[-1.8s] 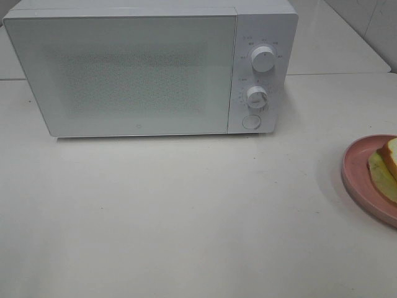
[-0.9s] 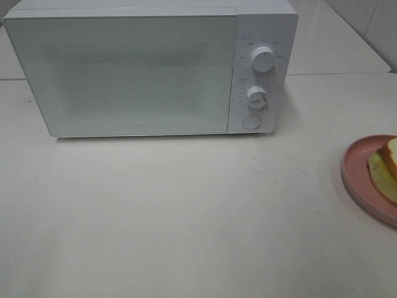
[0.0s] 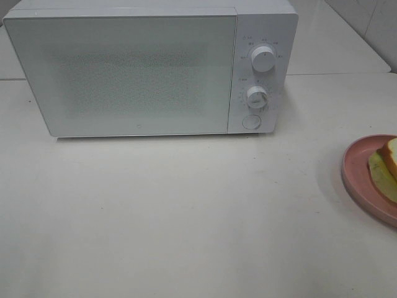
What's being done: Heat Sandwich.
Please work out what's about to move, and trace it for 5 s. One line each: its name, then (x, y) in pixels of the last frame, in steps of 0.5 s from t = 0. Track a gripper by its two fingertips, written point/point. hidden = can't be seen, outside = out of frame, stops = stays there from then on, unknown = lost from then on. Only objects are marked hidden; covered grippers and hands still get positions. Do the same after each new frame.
black robot gripper: outside (385, 99)/(388, 92) (369, 86)/(372, 77) (342, 81)/(346, 73) (314, 95)/(318, 87) (288, 112)/(293, 107) (264, 130)/(269, 129) (268, 126)/(273, 127) (275, 136)/(278, 139) (278, 145)/(279, 150) (264, 142)/(265, 147)

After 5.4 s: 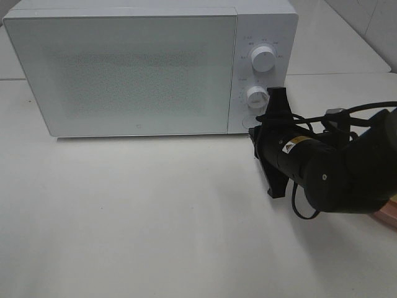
white microwave door: (128, 76) (128, 76) (128, 76) (128, 76) (128, 76) (112, 95) (84, 126) (64, 144) (58, 147) stops
black robot gripper: (251, 129)/(252, 134) (249, 123)/(251, 127) (250, 121)/(251, 125) (250, 119)/(250, 124) (248, 119)/(249, 124) (247, 119)/(248, 124) (247, 119)/(248, 124) (248, 119)/(249, 123) (255, 119)/(255, 124) (251, 125)/(252, 129) (249, 148)/(252, 151)

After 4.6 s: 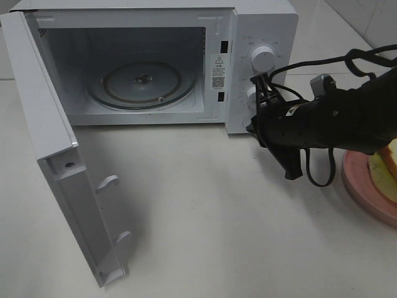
black robot gripper: (248, 127)/(250, 131) (249, 153)/(252, 156) (275, 177)/(289, 175) (288, 194)/(316, 189) (301, 191)/(338, 183) (326, 182)/(369, 172) (326, 189)/(386, 178) (322, 203)/(378, 191) (330, 204)/(368, 195) (340, 201)/(360, 194) (348, 200)/(356, 194)

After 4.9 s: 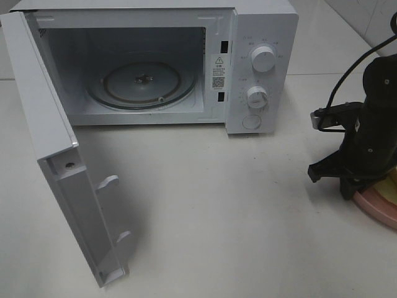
pink plate with sandwich: (396, 181) (396, 180) (396, 183) (396, 186) (396, 185) (389, 185) (376, 186) (353, 186) (327, 185) (296, 179) (260, 172)
black robot gripper: (346, 199)/(354, 194) (356, 202)/(364, 195) (356, 209)/(364, 201) (354, 216)/(363, 208) (359, 219)/(367, 210) (360, 219)/(368, 208) (359, 218)/(366, 203) (354, 199)/(361, 177) (345, 177)/(352, 149) (319, 160)/(323, 138) (285, 155)/(286, 135)

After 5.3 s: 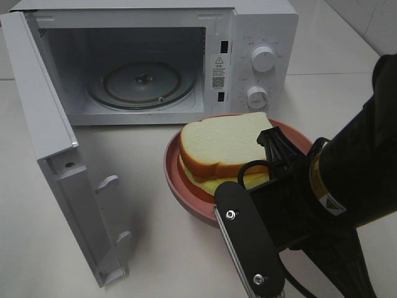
pink plate with sandwich: (241, 170) (235, 158) (233, 151) (231, 149) (211, 142) (183, 132) (166, 123) (154, 114) (142, 102) (139, 89) (141, 84)
black robot gripper: (267, 153)/(266, 135) (265, 141)/(263, 122) (267, 134)/(264, 115) (266, 132)/(264, 112) (243, 125)/(241, 105) (212, 113)/(210, 94) (193, 103)/(190, 85) (178, 94)/(176, 76) (165, 81)/(162, 64) (161, 70)/(157, 53) (159, 68)/(155, 53)

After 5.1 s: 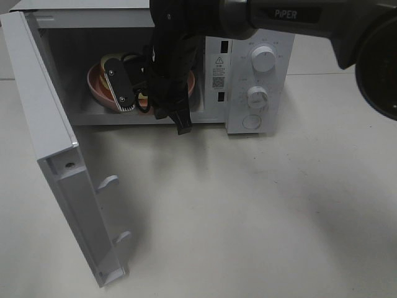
black robot gripper: (158, 68)/(155, 53) (152, 68)/(149, 54) (151, 74)/(148, 55) (152, 83)/(149, 55) (162, 88)/(159, 52) (175, 95)/(173, 49) (201, 102)/(198, 50) (226, 133)/(242, 46) (262, 177)/(285, 62) (329, 208)/(378, 106) outside

